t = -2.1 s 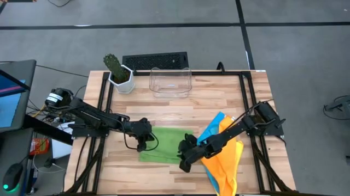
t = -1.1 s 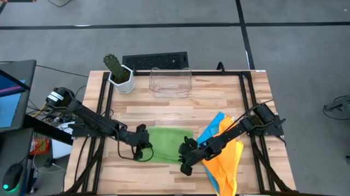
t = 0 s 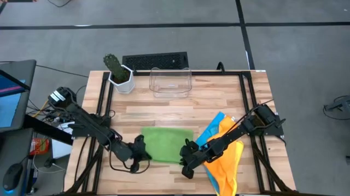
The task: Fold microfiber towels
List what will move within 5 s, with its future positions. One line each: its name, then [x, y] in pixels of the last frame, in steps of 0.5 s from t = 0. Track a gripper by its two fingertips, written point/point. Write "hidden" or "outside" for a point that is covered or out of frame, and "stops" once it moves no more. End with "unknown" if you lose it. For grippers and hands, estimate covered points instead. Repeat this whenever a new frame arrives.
robot's left gripper: [153, 157]/[153, 158] [153, 154]/[154, 154] [147, 162]/[148, 162] [149, 145]/[149, 145] [147, 158]/[147, 159] [145, 162]/[145, 162] [146, 152]/[146, 152] [145, 160]/[145, 160] [146, 162]/[146, 163] [145, 156]/[145, 156] [142, 161]/[142, 162]
robot's right gripper: [180, 165]/[181, 161] [180, 165]/[181, 162] [180, 165]/[181, 162] [181, 160]/[182, 157] [186, 167]/[187, 163] [190, 168]/[191, 165] [185, 162]/[187, 159] [187, 166]/[189, 162] [190, 165]/[192, 161] stops

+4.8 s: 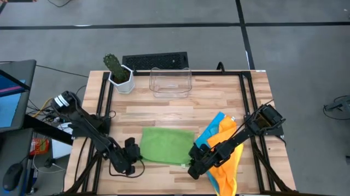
robot's left gripper: [142, 158]/[142, 159] [144, 157]/[144, 157] [142, 160]/[142, 160] [142, 160]/[142, 161] [138, 160]/[138, 160] [143, 142]/[143, 143] [143, 133]/[143, 133] [141, 130]/[141, 130] [143, 134]/[143, 134] [142, 134]/[142, 134] [141, 131]/[141, 131]
robot's right gripper: [190, 165]/[191, 161] [189, 164]/[191, 161] [189, 164]/[191, 161] [190, 165]/[191, 161] [187, 157]/[188, 154] [179, 138]/[181, 135] [181, 136]/[183, 132] [182, 137]/[183, 134] [182, 137]/[184, 134] [180, 137]/[182, 134] [166, 137]/[167, 134]

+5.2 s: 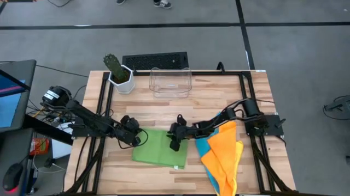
robot's left gripper: [140, 131]/[140, 131] [135, 126]/[135, 126] [145, 128]/[145, 128] [145, 130]/[145, 130] [145, 130]/[145, 130] [145, 130]/[145, 130] [151, 128]/[151, 128] [161, 135]/[161, 135] [166, 136]/[166, 136] stops
robot's right gripper: [167, 136]/[168, 133] [167, 136]/[168, 133] [166, 134]/[167, 131] [184, 135]/[185, 132] [185, 139]/[187, 136] [187, 140]/[188, 136] [187, 138]/[189, 133] [187, 136]/[189, 130] [187, 139]/[188, 133] [187, 138]/[188, 136] [179, 137]/[179, 136]

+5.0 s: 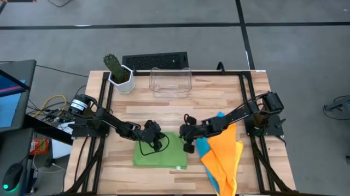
robot's left gripper: [165, 136]/[165, 136] [165, 136]/[165, 136] [161, 134]/[161, 134] [157, 134]/[157, 134] [158, 136]/[158, 136] [149, 137]/[149, 137] [153, 139]/[153, 139] [153, 137]/[153, 137] stops
robot's right gripper: [179, 137]/[179, 136] [174, 134]/[174, 133] [167, 135]/[167, 134] [164, 128]/[164, 127] [162, 126]/[162, 125] [162, 126]/[162, 125] [158, 127]/[158, 126] [159, 130]/[159, 129] [158, 132]/[158, 130] [158, 136]/[158, 130] [158, 123]/[159, 117]

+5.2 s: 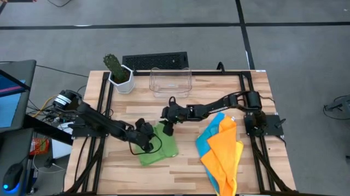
robot's left gripper: [156, 135]/[156, 135] [156, 127]/[156, 127] [160, 132]/[160, 132] [158, 130]/[158, 130] [157, 131]/[157, 131] [159, 124]/[159, 124] [158, 129]/[158, 129] [158, 129]/[158, 129] [160, 126]/[160, 126] [149, 127]/[149, 127] [133, 131]/[133, 131]
robot's right gripper: [159, 123]/[160, 119] [162, 129]/[162, 127] [161, 129]/[162, 126] [162, 132]/[162, 129] [167, 140]/[168, 137] [167, 139]/[167, 136] [165, 147]/[166, 144] [172, 150]/[172, 147] [169, 150]/[169, 147] [166, 127]/[168, 121] [156, 147]/[156, 140]

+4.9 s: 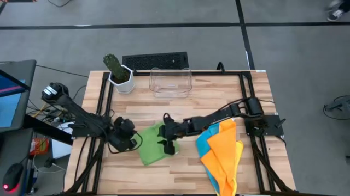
green microfiber towel: [157, 143] [158, 143] [158, 143] [159, 144] [161, 145] stops
robot's left gripper: [136, 132]/[136, 132] [136, 138]/[136, 140] [137, 141]/[139, 144] [143, 152]/[143, 153] [142, 169]/[142, 169] [149, 165]/[149, 165] [141, 161]/[140, 163] [146, 154]/[142, 162] [144, 150]/[140, 158] [143, 153]/[141, 157] [142, 156]/[142, 156]
robot's right gripper: [157, 144]/[157, 137] [152, 161]/[151, 153] [148, 165]/[147, 158] [158, 173]/[158, 167] [163, 167]/[163, 164] [179, 161]/[179, 157] [177, 168]/[176, 161] [168, 171]/[166, 163] [171, 174]/[168, 166] [170, 171]/[169, 165] [171, 168]/[171, 166]

